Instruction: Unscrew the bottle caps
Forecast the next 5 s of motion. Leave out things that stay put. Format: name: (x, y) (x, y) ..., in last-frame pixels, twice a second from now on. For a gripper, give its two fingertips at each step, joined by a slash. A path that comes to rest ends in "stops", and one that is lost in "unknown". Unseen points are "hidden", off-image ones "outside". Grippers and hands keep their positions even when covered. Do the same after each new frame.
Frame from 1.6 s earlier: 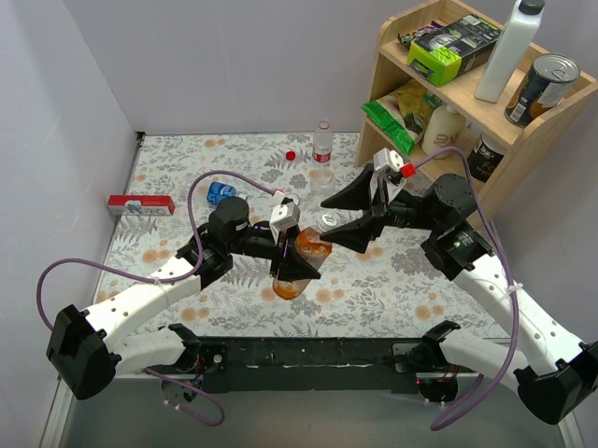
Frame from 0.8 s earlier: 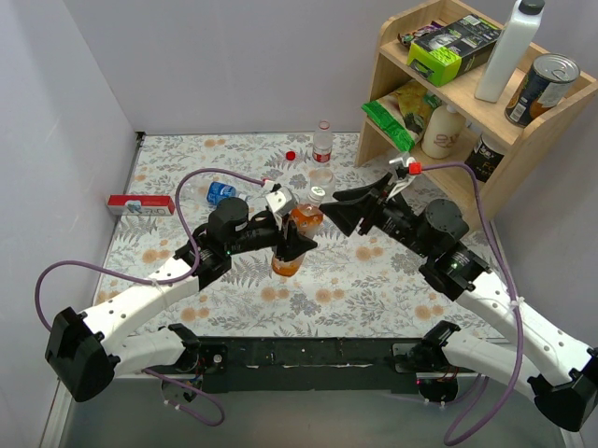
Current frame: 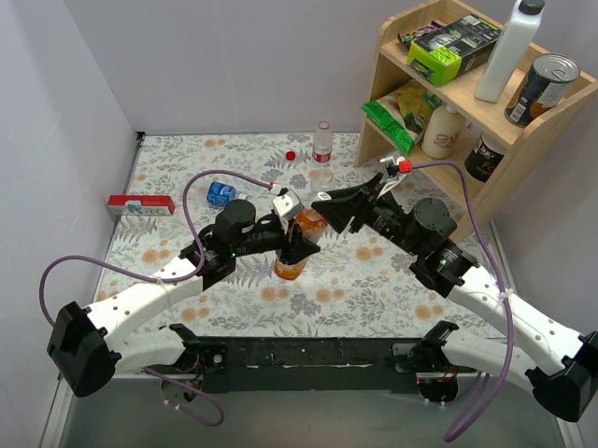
orange drink bottle: (301, 239) (302, 240) (305, 250) (305, 271) (305, 273) (306, 259) (298, 233) (298, 234) (298, 235) (300, 237) (303, 244)
white bottle cap: (323, 197) (325, 199) (327, 207) (332, 232) (333, 236) (331, 218) (317, 190) (317, 191) (318, 193) (319, 194) (323, 199)
robot's left gripper: (315, 237)/(321, 247) (317, 238)/(322, 248) (323, 250)/(326, 261) (325, 283)/(320, 293) (325, 286)/(319, 296) (327, 262)/(327, 272) (308, 230)/(316, 239) (307, 232)/(315, 240) (309, 233)/(317, 241) (310, 234)/(318, 243) (319, 246)/(323, 255)
robot's right gripper: (313, 202)/(325, 193) (317, 198)/(323, 193) (320, 206)/(325, 199) (328, 236)/(327, 224) (331, 241)/(329, 229) (340, 216)/(348, 189) (335, 197)/(348, 189) (322, 191)/(335, 187) (312, 192)/(323, 188) (314, 190)/(320, 188) (316, 198)/(320, 192)

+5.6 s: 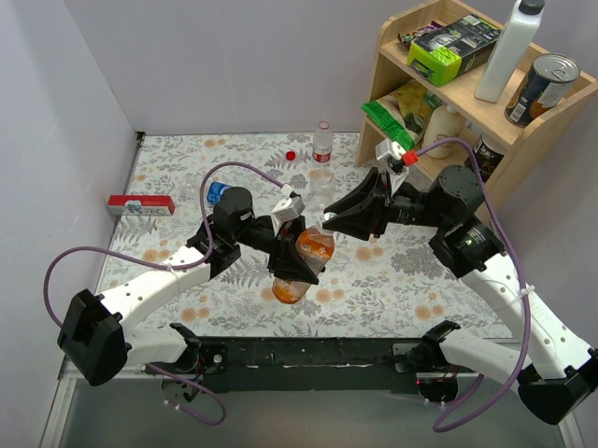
orange drink bottle: (304, 262) (306, 260) (288, 239) (270, 218) (252, 198) (255, 198) (260, 200) (274, 214) (290, 230) (300, 240) (305, 239)
white bottle cap: (329, 218) (340, 207) hidden hidden hidden hidden hidden hidden hidden hidden hidden
robot's left gripper: (324, 272)/(319, 282) (327, 267)/(323, 277) (312, 233)/(316, 241) (256, 189)/(268, 193) (257, 189)/(268, 193) (263, 193)/(275, 198) (265, 193)/(276, 198) (273, 194)/(283, 200) (304, 224)/(311, 233) (315, 239)/(320, 250) (315, 240)/(320, 250)
robot's right gripper: (324, 219)/(325, 209) (331, 214)/(332, 203) (341, 199)/(345, 188) (303, 252)/(310, 246) (291, 258)/(299, 254) (290, 247)/(298, 243) (285, 243)/(305, 235) (295, 237)/(317, 228) (324, 191)/(344, 179) (315, 201)/(331, 189) (313, 207)/(320, 201)

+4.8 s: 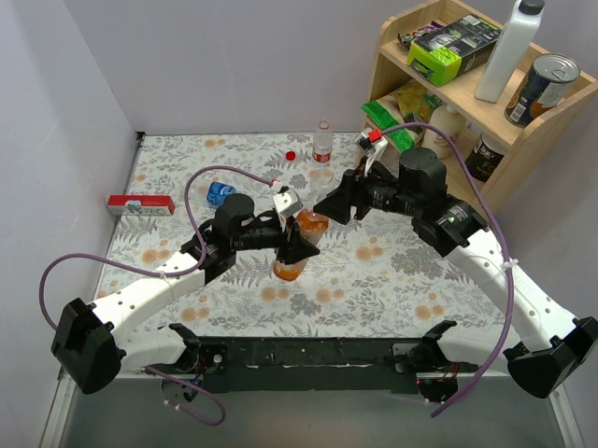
orange drink bottle: (301, 241) (315, 234) (329, 227) (331, 221) stops
clear bottle with blue label: (216, 193) (216, 193) (216, 193) (216, 193) (216, 193) (216, 193) (216, 193) (216, 195) (215, 197) hidden (209, 204)
robot's left gripper: (316, 240)/(320, 250) (314, 237)/(322, 254) (305, 223)/(321, 246) (255, 195)/(285, 203) (251, 195)/(281, 203) (251, 195)/(281, 204) (252, 196)/(282, 204) (232, 186)/(262, 193) (220, 179)/(243, 197) (219, 184)/(238, 205) (217, 188)/(235, 209)
robot's right gripper: (314, 206)/(326, 196) (314, 206)/(319, 202) (339, 197)/(347, 192) (331, 200)/(339, 195) (326, 201)/(334, 196) (322, 203)/(336, 197) (316, 209)/(344, 196) (319, 198)/(349, 184) (324, 199)/(354, 184) (329, 204)/(357, 187) (332, 207)/(360, 191)

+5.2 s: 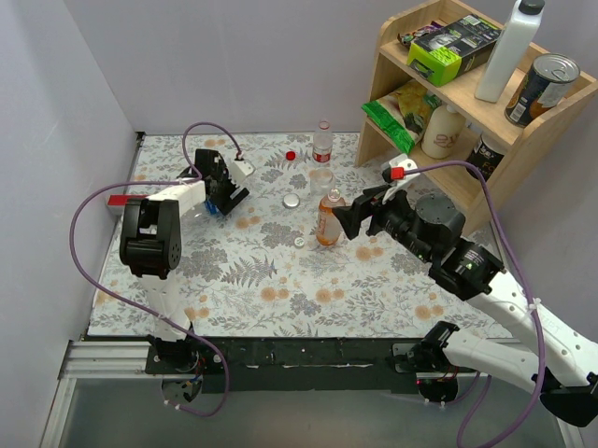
clear bottle with blue label: (209, 204) (210, 204) (246, 211) (264, 234) (269, 239) (270, 240) (273, 238) (277, 241) (280, 249) (278, 257) (278, 247)
blue and white bottle cap: hidden hidden (269, 177) (288, 203) (294, 209) (294, 209) (299, 206) (304, 209) (308, 219) (306, 231) (307, 221)
robot's left gripper: (217, 189)/(232, 207) (223, 183)/(238, 192) (260, 186)/(270, 203) (283, 213)/(291, 232) (285, 216)/(294, 235) (286, 217)/(294, 236) (288, 222)/(299, 250) (294, 233)/(299, 250) (302, 246)/(299, 264) (300, 258)/(293, 276) (297, 241)/(299, 260)
robot's right gripper: (334, 207)/(362, 191) (331, 211)/(357, 195) (285, 205)/(304, 190) (279, 214)/(298, 204) (283, 215)/(296, 208) (286, 212)/(293, 208) (291, 208)/(298, 205) (297, 211)/(304, 207) (302, 224)/(308, 216) (299, 238)/(302, 226) (305, 235)/(319, 211)

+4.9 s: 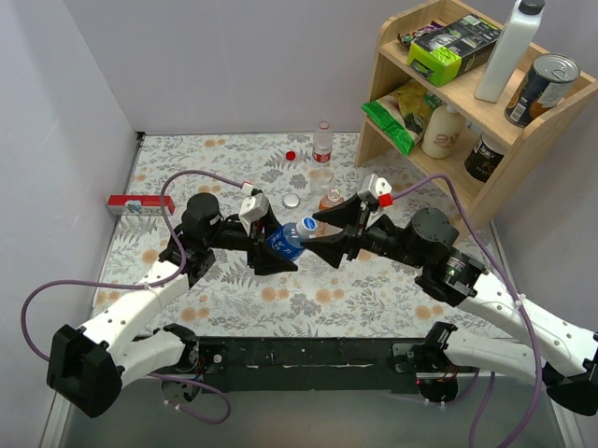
clear bottle with blue label: (279, 250) (272, 230) (271, 230) (273, 231) (276, 238) (282, 253) (284, 256) (279, 244) (270, 228) stops
blue and white bottle cap: (308, 225) (296, 198) (295, 197) hidden (299, 206) (309, 221) (313, 228) (305, 214) (293, 194) stops
robot's left gripper: (300, 247)/(298, 265) (286, 221)/(295, 238) (284, 221)/(295, 236) (284, 221)/(295, 237) (287, 225)/(297, 241) (303, 253)/(300, 270) (304, 262)/(298, 279) (296, 240)/(299, 259) (281, 220)/(292, 235) stops
robot's right gripper: (301, 239)/(312, 215) (298, 207)/(317, 194) (285, 195)/(303, 186) (286, 193)/(294, 189) (286, 196)/(293, 191) (300, 221)/(301, 211) (311, 233)/(312, 207) (335, 212)/(349, 185) (301, 206)/(315, 194) (292, 198)/(307, 188) (285, 197)/(296, 189)

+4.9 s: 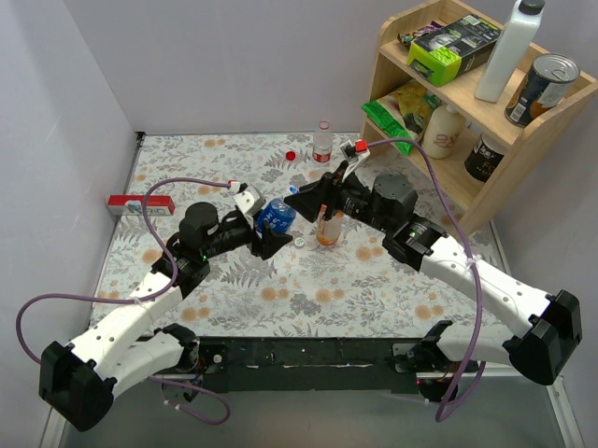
clear bottle with blue label: (270, 228) (270, 228) (275, 243) (281, 262) (284, 249) (279, 234) (278, 231) (280, 232) (281, 233) (284, 236) (287, 238)
blue and white bottle cap: (293, 191) (293, 193) (300, 209) (309, 231) (309, 219) (301, 200) (300, 195) (302, 196) hidden hidden hidden
robot's left gripper: (281, 221)/(293, 236) (282, 221)/(293, 237) (298, 244)/(300, 261) (301, 270)/(293, 286) (303, 262)/(298, 280) (290, 227)/(299, 242) (289, 226)/(299, 241) (291, 228)/(301, 243) (292, 229)/(302, 244) (296, 233)/(305, 249) (300, 239)/(308, 254)
robot's right gripper: (285, 197)/(299, 188) (287, 193)/(293, 189) (299, 212)/(300, 204) (309, 238)/(305, 226) (321, 230)/(324, 197) (309, 211)/(323, 198) (297, 205)/(311, 196) (295, 200)/(306, 193) (293, 198)/(305, 192) (289, 197)/(299, 191) (283, 199)/(294, 191)

